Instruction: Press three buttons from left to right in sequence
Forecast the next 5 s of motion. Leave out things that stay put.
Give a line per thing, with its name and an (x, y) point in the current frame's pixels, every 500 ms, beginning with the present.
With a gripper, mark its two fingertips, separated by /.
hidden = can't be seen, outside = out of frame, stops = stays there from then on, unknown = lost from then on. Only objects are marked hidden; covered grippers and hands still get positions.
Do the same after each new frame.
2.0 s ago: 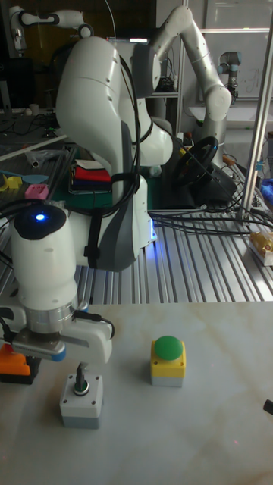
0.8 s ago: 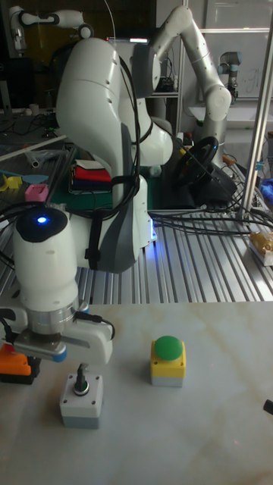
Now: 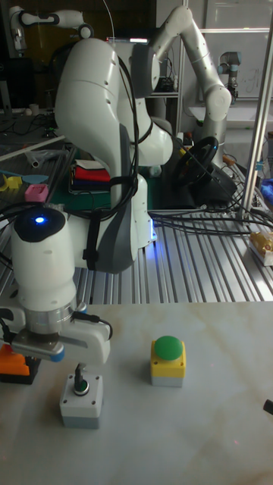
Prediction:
robot gripper: (33, 375)/(78, 388) (33, 374)/(78, 387) (33, 374)/(79, 387) (34, 374)/(79, 387) (34, 372)/(79, 385) (31, 364)/(77, 377) (33, 357)/(78, 370) (40, 353)/(83, 365) (46, 352)/(82, 362) (53, 354)/(77, 360) (59, 355)/(71, 358)

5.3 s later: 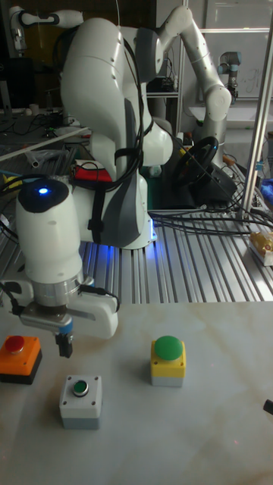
robot gripper: (64, 356)/(67, 357) (73, 352)/(77, 353) (83, 348)/(87, 349) (91, 344)/(95, 346) (98, 342)/(102, 343) (104, 340)/(108, 341) (105, 339)/(108, 340) stops

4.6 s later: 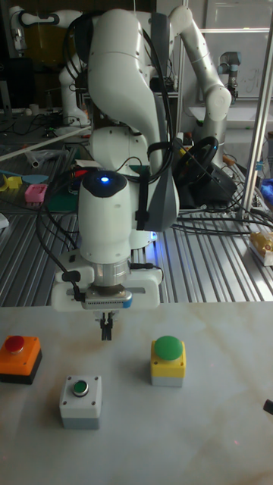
robot gripper: (104, 340)/(109, 340) (105, 339)/(110, 339) (106, 339)/(111, 339) (107, 340)/(112, 339) (114, 339)/(118, 339) (124, 337)/(128, 337) (132, 336)/(136, 336) (146, 331)/(151, 331) (155, 333)/(159, 333) (161, 337)/(166, 338) (167, 341)/(171, 342)

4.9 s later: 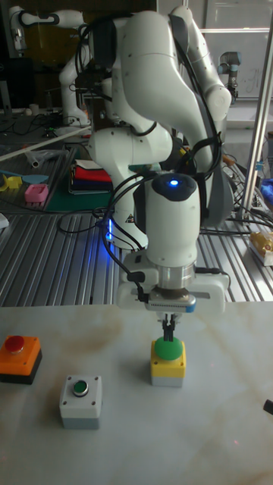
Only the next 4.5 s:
robot gripper: (166, 341)/(171, 341) (167, 344)/(172, 345) (168, 348)/(173, 348) (168, 349)/(173, 349) (168, 350)/(172, 350) (167, 351)/(172, 351) (167, 350)/(172, 350) (164, 339)/(169, 340) (161, 329)/(166, 329) (152, 320)/(157, 320)

